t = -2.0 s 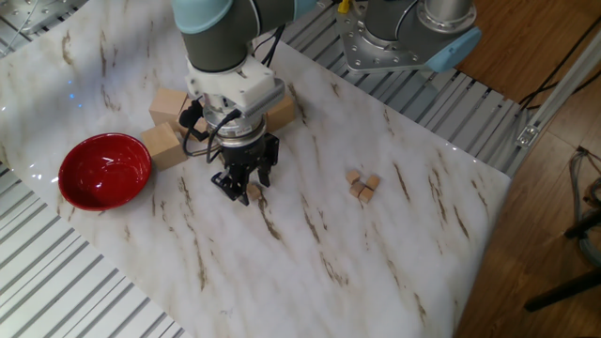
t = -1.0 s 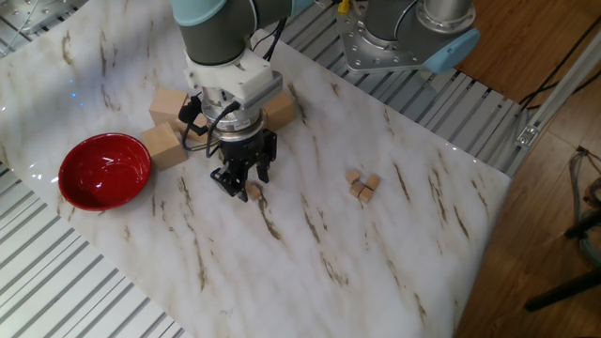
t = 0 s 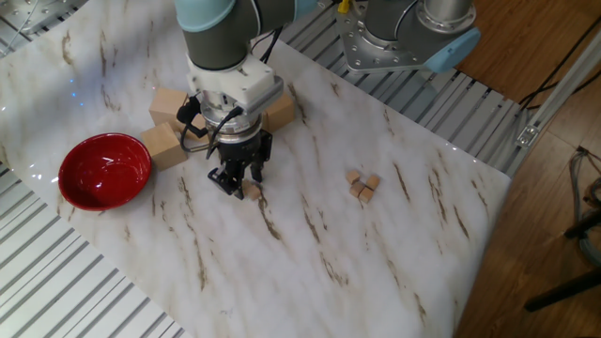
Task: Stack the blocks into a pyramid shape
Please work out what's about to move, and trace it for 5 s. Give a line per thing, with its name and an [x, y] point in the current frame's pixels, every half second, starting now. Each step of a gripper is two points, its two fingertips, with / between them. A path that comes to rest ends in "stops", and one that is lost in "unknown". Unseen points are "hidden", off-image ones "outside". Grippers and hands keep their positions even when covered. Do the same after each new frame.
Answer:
gripper: [259, 181]/[242, 197] [258, 184]/[244, 196] [257, 185]/[245, 195] [257, 186]/[245, 195] [261, 183]/[244, 198] [260, 180]/[242, 194] [271, 180]/[251, 193] [290, 186]/[268, 194] [323, 203]/[301, 207] [348, 207]/[328, 208] [355, 194]/[336, 195]

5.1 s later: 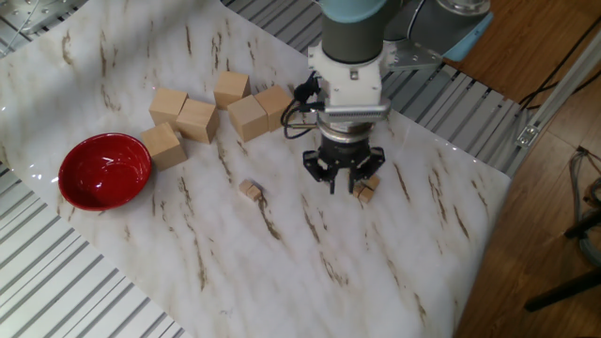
gripper: [354, 188]/[334, 189] [353, 181]/[335, 184] [346, 180]/[329, 184] [346, 179]/[330, 184] [359, 179]/[342, 184] [362, 174]/[346, 180] [365, 174]/[348, 182] [359, 172]/[345, 180] [355, 174]/[348, 178] [352, 174]/[345, 178] [349, 173]/[342, 177]

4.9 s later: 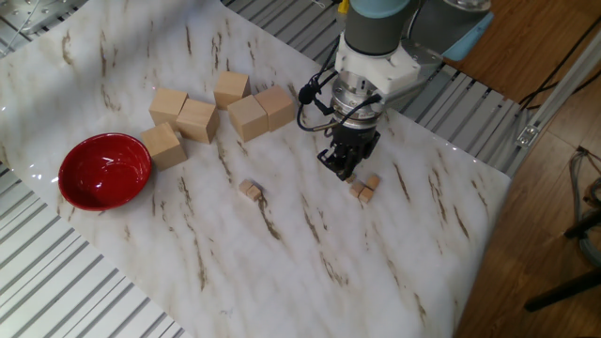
gripper: [349, 174]/[342, 177] [353, 175]/[345, 179] [359, 177]/[350, 182] [358, 180]/[351, 183] [355, 181]/[352, 182] [354, 180]/[350, 182] [364, 177]/[348, 186] [364, 176]/[349, 185] [361, 175]/[346, 185] [361, 177]/[346, 187] [368, 169]/[350, 182]

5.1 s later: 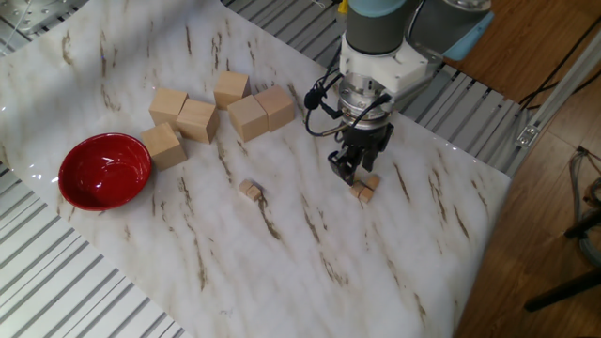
gripper: [371, 168]/[353, 181] [376, 165]/[359, 177] [376, 165]/[359, 178] [379, 166]/[362, 178] [377, 166]/[360, 178] [371, 169]/[353, 182] [367, 174]/[350, 187] [366, 176]/[349, 188] [365, 175]/[348, 187] [361, 178]/[352, 184] [358, 175]/[351, 179]

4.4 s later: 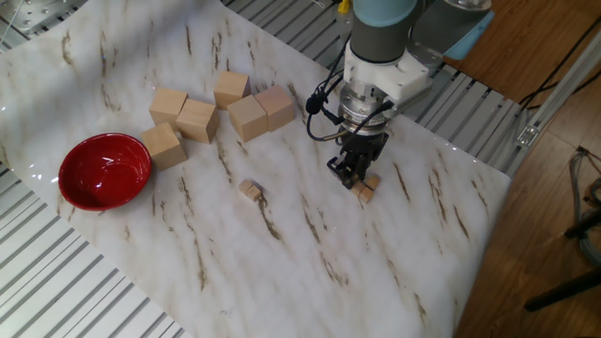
small wooden cube: [352, 177] [351, 176] [350, 175] [349, 175] [348, 177] [343, 172] stops
gripper: [362, 177]/[351, 185] [359, 177]/[352, 182] [357, 174]/[350, 178] [355, 177]/[349, 181] [355, 179]/[346, 185] [353, 169]/[341, 177] [353, 168]/[340, 177] [349, 168]/[335, 179] [346, 170]/[333, 181] [344, 172]/[333, 180] [342, 173]/[335, 179]

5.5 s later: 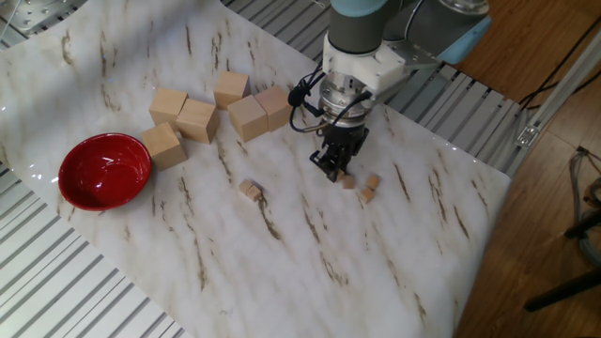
small wooden cube: [339, 174] [333, 168] [314, 164] [301, 161] [294, 161] [296, 162] [306, 167] [302, 173] [294, 178] stops
gripper: [342, 173]/[334, 178] [338, 168]/[331, 173] [322, 165]/[316, 169] [302, 160]/[297, 164] [294, 160]/[289, 163] [297, 160]/[292, 164] [308, 167]/[303, 170] [307, 174]/[301, 176] [298, 179]/[292, 180] [296, 180]/[290, 181] [294, 181]/[289, 182]

